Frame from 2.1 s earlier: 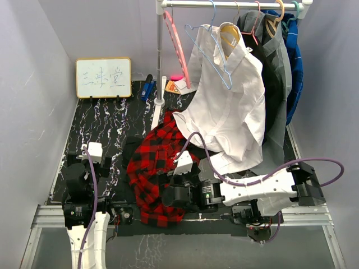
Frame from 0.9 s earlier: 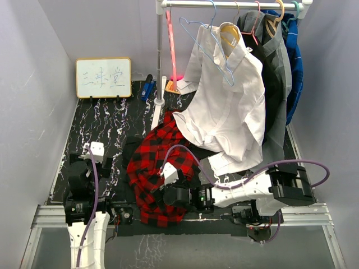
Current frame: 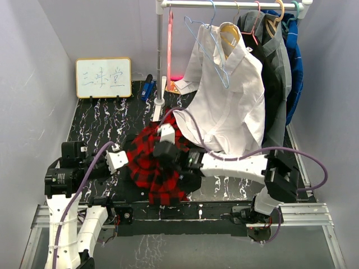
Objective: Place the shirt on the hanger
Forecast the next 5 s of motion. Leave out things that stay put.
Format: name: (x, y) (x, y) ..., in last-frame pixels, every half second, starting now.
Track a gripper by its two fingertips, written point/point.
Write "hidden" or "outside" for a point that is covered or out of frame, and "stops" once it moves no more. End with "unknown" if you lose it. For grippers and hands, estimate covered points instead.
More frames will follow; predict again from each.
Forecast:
red and black plaid shirt: (159, 158) (160, 142) (160, 142) (160, 142) (160, 142) (160, 142) (160, 142) (160, 142) (160, 142) (162, 141) (163, 140)
robot's left gripper: (121, 168)/(121, 168) (119, 154)/(124, 165) (118, 140)/(130, 159) (113, 134)/(127, 151) (114, 139)/(128, 154) (103, 131)/(123, 141) (101, 138)/(120, 152) (113, 132)/(123, 151) (125, 130)/(129, 147) (132, 135)/(133, 146) (132, 125)/(132, 125)
robot's right gripper: (158, 157)/(159, 156) (159, 127)/(162, 126) (163, 125)/(182, 122) (176, 157)/(190, 139) (170, 159)/(176, 136) (163, 159)/(165, 137) (164, 162)/(165, 144) (165, 143)/(165, 142) (173, 135)/(173, 134) (174, 130)/(174, 129) (174, 125)/(175, 124)

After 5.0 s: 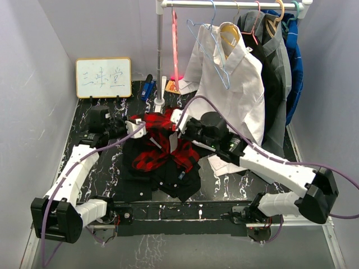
red and black plaid shirt: (163, 140) (160, 131) (138, 111) (134, 124) (138, 150) (138, 146) (139, 145) stops
robot's left gripper: (131, 123)/(131, 123) (111, 87)/(112, 88) (74, 37)/(74, 38) (89, 70)/(89, 71) (116, 104)/(116, 105) (98, 95)/(112, 111) (129, 99)/(147, 108) (129, 113)/(148, 112) (137, 113)/(150, 112) (142, 113)/(153, 114) (148, 116)/(148, 116)
robot's right gripper: (175, 124)/(175, 123) (166, 94)/(166, 92) (151, 62)/(152, 61) (159, 79)/(160, 78) (163, 123)/(164, 123) (149, 114)/(150, 113) (151, 100)/(152, 100) (151, 95)/(152, 95) (152, 94)/(153, 94) (150, 95)/(151, 94) (149, 96)/(150, 95)

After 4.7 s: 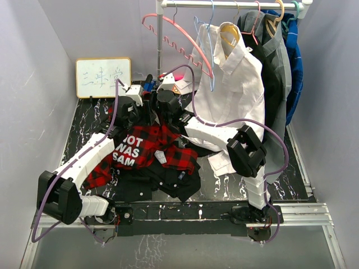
light blue wire hanger: (207, 46) (209, 46) (209, 46) (209, 46) (208, 46) (207, 45) (208, 46) (208, 45) (211, 43) (216, 37) (233, 73)
robot's left gripper: (146, 115)/(155, 115) (143, 115)/(144, 115) (128, 108)/(129, 108) (127, 113)/(128, 113) (122, 117)/(123, 117) (123, 123)/(124, 124) (124, 124)/(125, 124) (125, 124)/(125, 124) (127, 126)/(128, 127) stops
robot's right gripper: (150, 95)/(151, 95) (150, 98)/(151, 97) (148, 104)/(167, 99) (180, 62)/(208, 55) (178, 39)/(205, 34) (195, 37)/(220, 36) (200, 40)/(225, 40) (206, 46)/(227, 46) (211, 51)/(213, 51) (215, 41)/(216, 41) (238, 84)/(239, 84)

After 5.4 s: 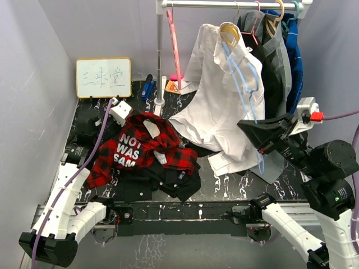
light blue wire hanger: (246, 101) (216, 122) (203, 128) (165, 153) (165, 145) (165, 138) (164, 135) (162, 132) (155, 133) (150, 136) (148, 137)
robot's left gripper: (125, 122)/(126, 123) (117, 116)/(117, 116) (118, 114)/(118, 115) (116, 113)/(117, 113) (115, 113)/(116, 114) (115, 115)/(115, 115) (115, 118)/(116, 118) (121, 119)/(122, 119) (129, 125)/(129, 125) (133, 132)/(133, 133) (127, 130)/(128, 130)
robot's right gripper: (237, 120)/(237, 119) (207, 148)/(207, 147) (200, 139)/(200, 139) (176, 151)/(176, 151) (175, 144)/(176, 143) (172, 142)/(173, 141) (168, 137)/(168, 136) (166, 133)/(167, 132) (157, 134)/(157, 134) (153, 132)/(153, 131) (144, 139)/(145, 139)

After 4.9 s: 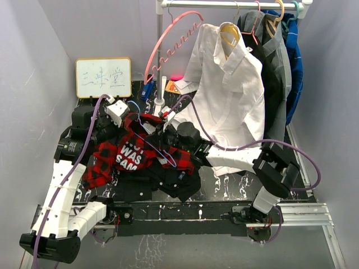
light blue wire hanger: (148, 137) (149, 136) (149, 137) (148, 138) (148, 138) (148, 138) (147, 138) (146, 137) (143, 132) (139, 131) (139, 130)
robot's left gripper: (128, 131)/(128, 131) (133, 141)/(133, 141) (120, 128)/(133, 145) (130, 108)/(133, 129) (132, 109)/(133, 125) (133, 110)/(133, 124) (139, 119)/(138, 131) (140, 129)/(139, 130) (136, 124)/(136, 125) (133, 125)/(133, 127) (133, 124)/(133, 126)
robot's right gripper: (144, 138)/(145, 138) (148, 133)/(148, 133) (148, 137)/(149, 136) (145, 139)/(146, 139) (145, 138)/(145, 137) (144, 139)/(145, 138) (143, 140)/(144, 139) (146, 137)/(147, 137) (170, 129)/(180, 113) (198, 150)/(205, 141) (178, 154)/(182, 144)

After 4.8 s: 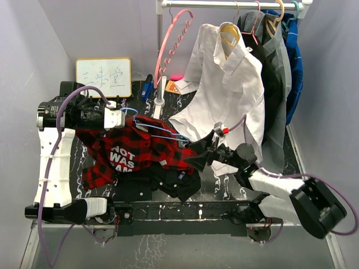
red and black plaid shirt: (132, 147) (132, 147) (132, 147) (133, 145) (134, 145) (134, 144) (133, 142) (132, 146) (129, 153) (128, 155) (129, 156)
light blue wire hanger: (139, 131) (139, 130) (138, 131) (134, 130) (129, 125) (126, 125) (129, 120) (131, 127) (129, 139) (128, 143) (128, 145)
robot's left gripper: (133, 125)/(133, 126) (133, 124)/(133, 126) (133, 125)/(133, 126) (125, 126)/(125, 127) (121, 120)/(121, 122) (114, 118)/(114, 120) (113, 109)/(114, 110) (123, 113)/(123, 114) (129, 136)/(129, 137) (130, 139)/(130, 140) (130, 140)/(130, 142)
robot's right gripper: (184, 158)/(188, 145) (170, 149)/(173, 141) (169, 140)/(169, 140) (178, 125)/(178, 125) (180, 125)/(180, 124) (183, 122)/(184, 121) (168, 141)/(169, 140) (174, 149)/(187, 126) (177, 152)/(182, 126) (171, 158)/(170, 143) (165, 147)/(165, 146)

